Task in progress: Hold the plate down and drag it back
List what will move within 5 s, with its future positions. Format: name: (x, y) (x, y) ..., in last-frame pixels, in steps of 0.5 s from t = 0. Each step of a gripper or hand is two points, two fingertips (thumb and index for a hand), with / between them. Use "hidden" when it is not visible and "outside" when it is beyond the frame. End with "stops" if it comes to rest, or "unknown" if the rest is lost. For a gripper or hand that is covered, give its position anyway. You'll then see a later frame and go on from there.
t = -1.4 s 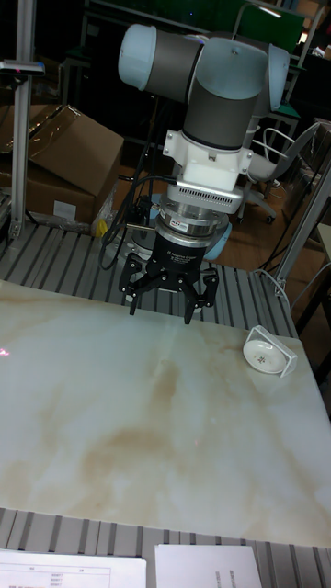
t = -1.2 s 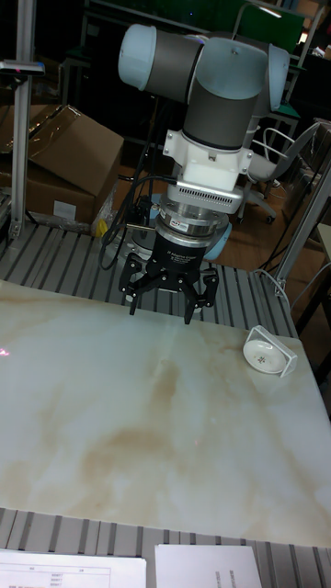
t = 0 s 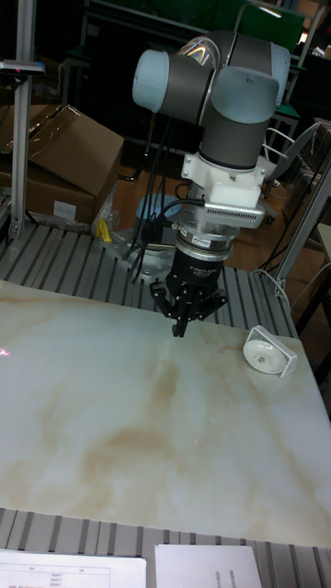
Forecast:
black robot gripper: (176, 336)/(181, 336) (185, 336)/(200, 336) (200, 340)/(214, 340) (209, 345)/(222, 344) (214, 349)/(227, 348) (221, 350)/(233, 349) (235, 351)/(246, 351) (239, 355)/(254, 354) (242, 359)/(258, 359) (244, 361)/(260, 361) (245, 363)/(258, 363)
human hand: outside outside outside outside outside outside outside outside (248, 320)/(243, 318) (234, 327)/(229, 323) (233, 340)/(227, 342)

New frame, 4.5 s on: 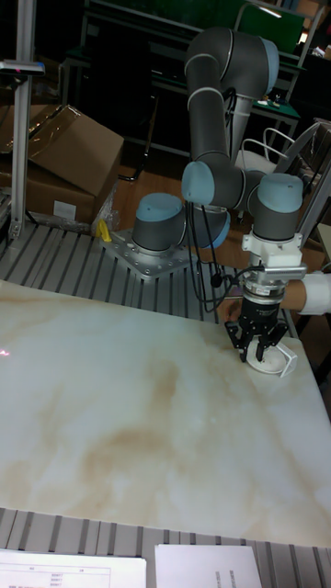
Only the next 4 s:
small white floral plate: (266, 357) (268, 357) (268, 358) (269, 360) (263, 359) (255, 358) (247, 359) (240, 360) (240, 360)
black robot gripper: (244, 361)/(260, 361) (245, 363)/(258, 363) (246, 364)/(255, 364) (247, 363)/(253, 363) (241, 361)/(247, 361) (233, 359)/(237, 359) (230, 356)/(233, 356) (224, 352)/(227, 352) (204, 339)/(207, 340)
human hand: (234, 327)/(229, 323) (233, 340)/(227, 342) (238, 346)/(232, 348) (238, 345)/(233, 348) (237, 342)/(231, 345) (230, 337)/(225, 337) (224, 332)/(220, 330) (222, 328)/(218, 325) (231, 326)/(229, 322)

